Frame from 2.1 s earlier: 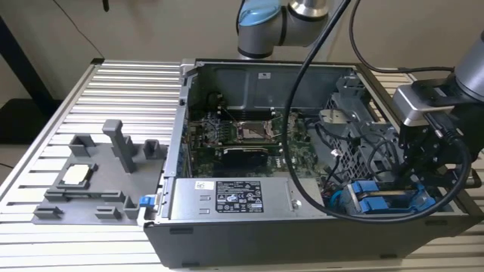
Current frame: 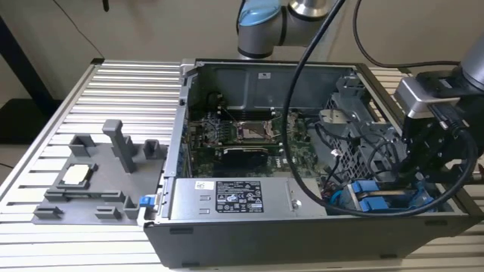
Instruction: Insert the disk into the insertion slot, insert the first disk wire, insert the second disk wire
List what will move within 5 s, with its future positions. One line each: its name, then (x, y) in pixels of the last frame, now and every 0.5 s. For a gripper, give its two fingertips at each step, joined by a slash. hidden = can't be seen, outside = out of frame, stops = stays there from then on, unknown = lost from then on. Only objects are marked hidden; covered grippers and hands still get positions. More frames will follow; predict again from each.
gripper: (403, 170)/(409, 180) (409, 163)/(415, 173) (416, 155)/(423, 165) (423, 148)/(430, 158) (425, 146)/(432, 156) (423, 144)/(430, 154) (416, 135)/(422, 144) (408, 126)/(414, 134) (402, 123)/(408, 132) (390, 124)/(395, 132) (376, 124)/(380, 133)

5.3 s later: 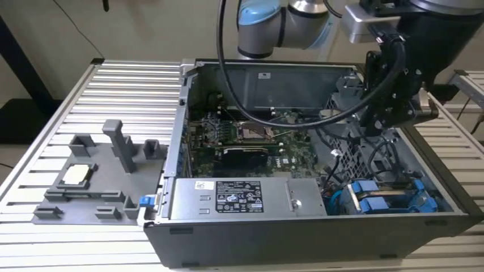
gripper: (367, 125)/(372, 133) (359, 126)/(363, 134) (359, 128)/(363, 136) (357, 128)/(362, 136) (355, 129)/(360, 137) (352, 130)/(357, 138) (352, 131)/(357, 139) (352, 133)/(358, 141) (351, 135)/(356, 142) stops

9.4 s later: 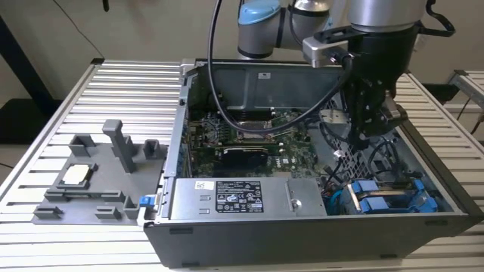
black disk wire: (338, 138) (341, 139) (344, 141) (347, 143) (350, 145) (354, 147) (358, 150) stops
gripper: (356, 142)/(360, 147) (357, 144)/(358, 146) (357, 144)/(359, 146) (363, 148)/(365, 150) (371, 154)/(373, 156) (378, 164)/(381, 166) (383, 171)/(386, 174) (382, 169)/(385, 172) (377, 162)/(379, 165) stops

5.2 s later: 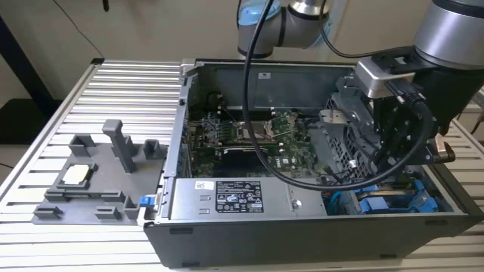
gripper: (382, 164)/(384, 167) (387, 166)/(389, 169) (390, 171)/(392, 174) (391, 173)/(394, 177) (389, 168)/(391, 172) (392, 172)/(395, 175) stops

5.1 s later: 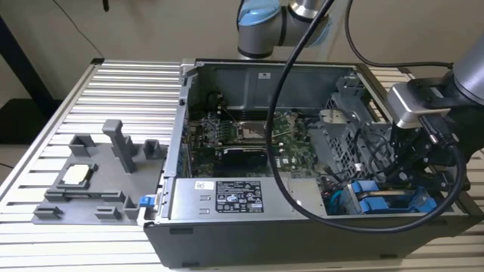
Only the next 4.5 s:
gripper: (391, 174)/(393, 177) (391, 175)/(393, 178) (392, 175)/(393, 178) (392, 176)/(393, 179) (391, 178)/(392, 181) (390, 178)/(392, 181) (390, 175)/(394, 183) (396, 168)/(400, 176) (403, 160)/(407, 168) (405, 158)/(409, 166)

